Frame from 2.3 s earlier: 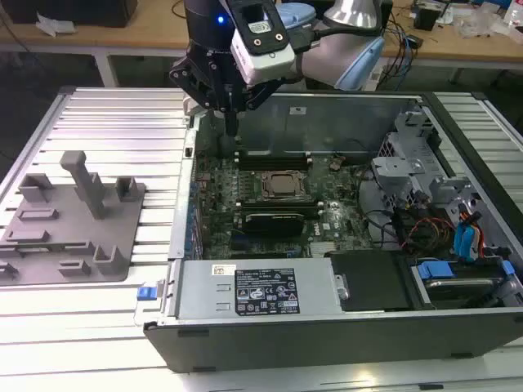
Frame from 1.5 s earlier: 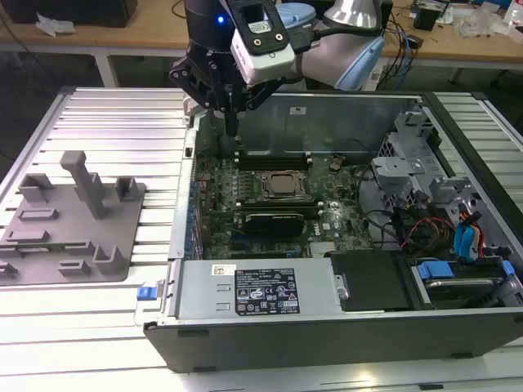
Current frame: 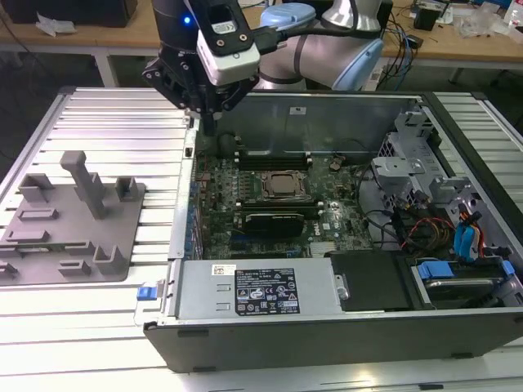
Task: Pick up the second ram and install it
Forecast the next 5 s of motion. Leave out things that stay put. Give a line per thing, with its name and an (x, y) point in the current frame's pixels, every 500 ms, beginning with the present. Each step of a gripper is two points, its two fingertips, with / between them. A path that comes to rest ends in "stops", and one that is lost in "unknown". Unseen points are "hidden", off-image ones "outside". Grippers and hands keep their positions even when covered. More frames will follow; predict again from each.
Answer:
gripper: (208, 143)/(208, 143) (200, 144)/(200, 144) (190, 146)/(190, 146) (187, 149)/(187, 149) (179, 150)/(179, 150) (162, 151)/(162, 151) (149, 151)/(149, 151) (137, 151)/(137, 151) (123, 151)/(123, 151) (111, 151)/(111, 151) (96, 151)/(96, 151)

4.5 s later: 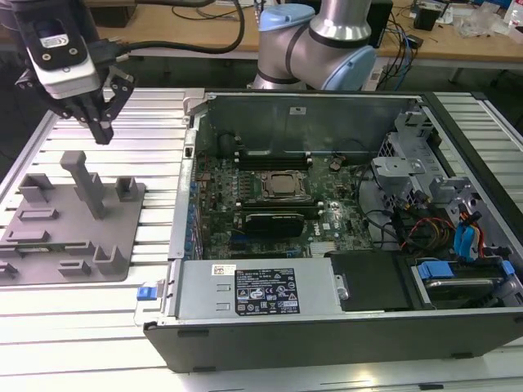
gripper: (111, 151)/(111, 151) (96, 151)/(96, 151) (81, 152)/(81, 152) (64, 152)/(64, 152) (55, 155)/(55, 155) (44, 157)/(44, 157) (32, 157)/(32, 157) (22, 158)/(22, 158) (10, 162)/(10, 162) (8, 178)/(8, 178) (10, 186)/(10, 186)

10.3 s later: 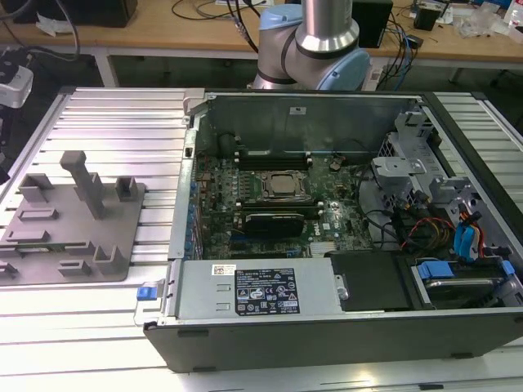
gripper: (5, 190)/(5, 190) (4, 191)/(4, 191) (5, 191)/(5, 191) (9, 197)/(9, 197) (12, 202)/(12, 202) (14, 205)/(14, 205) (15, 207)/(15, 207) (17, 210)/(17, 210) (20, 215)/(20, 215) (20, 219)/(20, 219) (21, 221)/(21, 221)

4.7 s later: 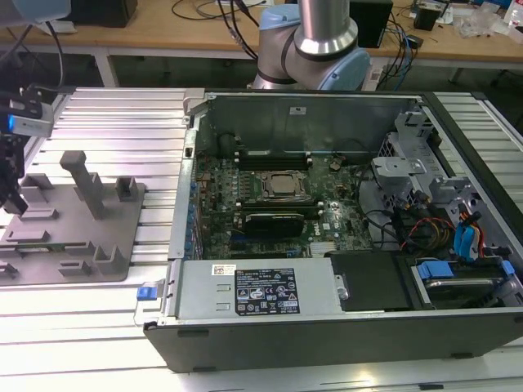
gripper: (21, 220)/(21, 220) (22, 223)/(22, 223) (23, 226)/(23, 226) (25, 229)/(25, 229) (25, 230)/(25, 230) (26, 232)/(26, 232) (26, 232)/(26, 232) (28, 230)/(25, 236) (31, 226)/(22, 242) (31, 232)/(24, 249) (34, 238)/(27, 255)

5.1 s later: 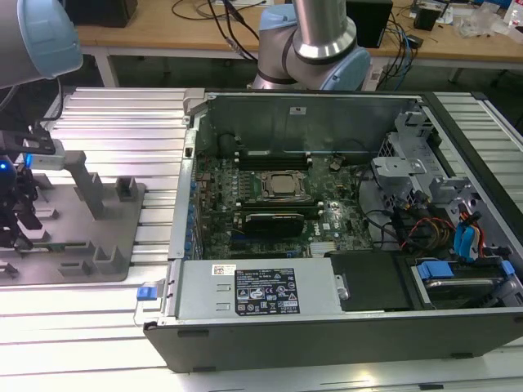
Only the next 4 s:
gripper: (34, 239)/(27, 256) (36, 242)/(29, 259) (36, 243)/(29, 260) (35, 248)/(31, 256) (33, 252)/(32, 256) stops

